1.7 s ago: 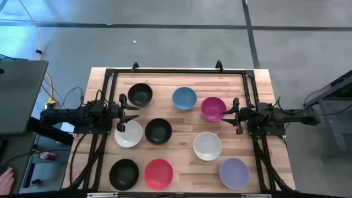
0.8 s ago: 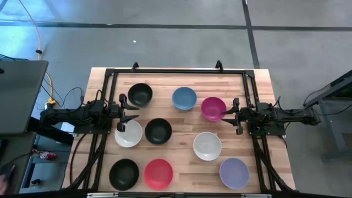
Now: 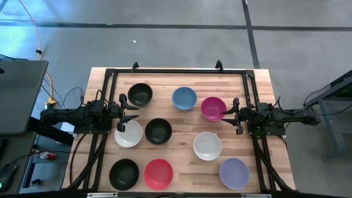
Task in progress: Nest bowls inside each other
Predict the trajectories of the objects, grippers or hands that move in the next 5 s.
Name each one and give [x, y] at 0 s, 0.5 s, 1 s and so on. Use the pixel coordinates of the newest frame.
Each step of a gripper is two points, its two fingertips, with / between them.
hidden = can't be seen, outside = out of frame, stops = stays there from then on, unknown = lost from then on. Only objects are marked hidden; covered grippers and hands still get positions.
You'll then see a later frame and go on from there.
robot's right gripper: [220, 119]/[220, 114] [220, 119]/[220, 114] [220, 119]/[220, 114] [221, 119]/[220, 114] [220, 116]/[220, 111] [221, 114]/[220, 110] [221, 116]/[220, 112] [217, 110]/[219, 107] [225, 100]/[228, 97] [224, 98]/[226, 95] [220, 102]/[223, 99]

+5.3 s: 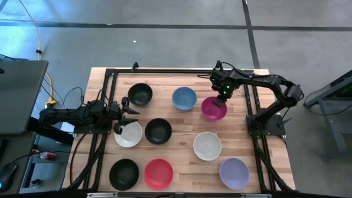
magenta bowl: [214, 109] [214, 104] [209, 106] [187, 116] [173, 123] [170, 113] [177, 93] [181, 92] [181, 96] [181, 100] [180, 101]
robot's left gripper: [140, 114]/[139, 120] [140, 114]/[139, 120] [140, 114]/[139, 120] [141, 112]/[140, 117] [135, 99]/[137, 104] [130, 92]/[134, 96] stops
robot's right gripper: [221, 102]/[222, 101] [221, 97]/[221, 97] [215, 98]/[215, 98] [192, 107]/[193, 107] [177, 113]/[177, 113] [175, 102]/[175, 102] [184, 84]/[184, 84] [188, 84]/[188, 84] [189, 88]/[189, 88] [187, 91]/[187, 91] [185, 93]/[187, 91]

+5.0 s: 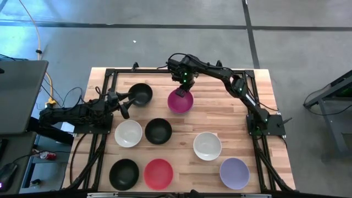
robot's right gripper: [185, 93]/[187, 91] [186, 92]/[187, 91] [186, 91]/[186, 90] [185, 91]/[185, 91] [184, 93]/[185, 91] [186, 91]/[187, 89] [184, 89]/[185, 88] [184, 90]/[184, 90] [184, 90]/[184, 90] [184, 89]/[184, 89] [174, 84]/[174, 81]

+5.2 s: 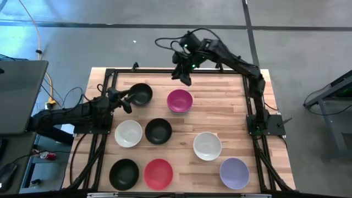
black bowl: [140, 95] [140, 95] [140, 95] [140, 95] [140, 95] [141, 95] [141, 94] [160, 93] [175, 94] [180, 98] [180, 100]
robot's left gripper: [131, 90]/[135, 94] [138, 84]/[142, 88] [138, 81]/[143, 85] [131, 83]/[135, 88] [130, 86]/[135, 90] [133, 89]/[134, 90] [135, 86]/[135, 86] [153, 79]/[153, 79] [173, 83]/[173, 83] [176, 88]/[176, 88] [175, 90]/[175, 90]
robot's right gripper: [172, 79]/[172, 76] [179, 76]/[177, 73] [193, 76]/[191, 73] [196, 80]/[193, 76] [196, 80]/[193, 76] [196, 80]/[193, 76] [197, 81]/[194, 78] [197, 81]/[195, 78] [200, 84]/[198, 81] stops

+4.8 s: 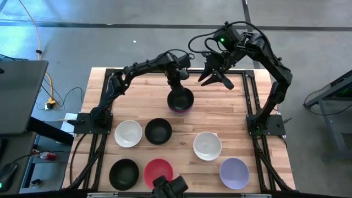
robot's left gripper: [177, 90]/[177, 90] [175, 90]/[175, 90] [178, 84]/[180, 89] [178, 88]/[178, 88] [179, 92]/[179, 92] [171, 87]/[171, 89] [160, 94]/[159, 99] [142, 94]/[141, 100] [131, 93]/[131, 99] stops
robot's right gripper: [201, 86]/[199, 82] [201, 86]/[199, 82] [201, 86]/[199, 82] [201, 86]/[199, 82] [201, 86]/[199, 83] [203, 89]/[201, 86] [207, 105]/[206, 103] [206, 118]/[206, 115] [214, 129]/[215, 126] [212, 133]/[212, 130] [207, 131]/[207, 129]

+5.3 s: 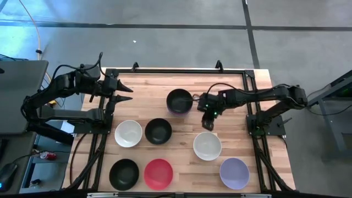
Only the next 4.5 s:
robot's right gripper: [201, 121]/[202, 118] [197, 121]/[197, 119] [204, 113]/[205, 111] [212, 126]/[213, 124] [212, 133]/[213, 130] [211, 136]/[212, 133] [211, 137]/[212, 134] [212, 137]/[213, 135] stops

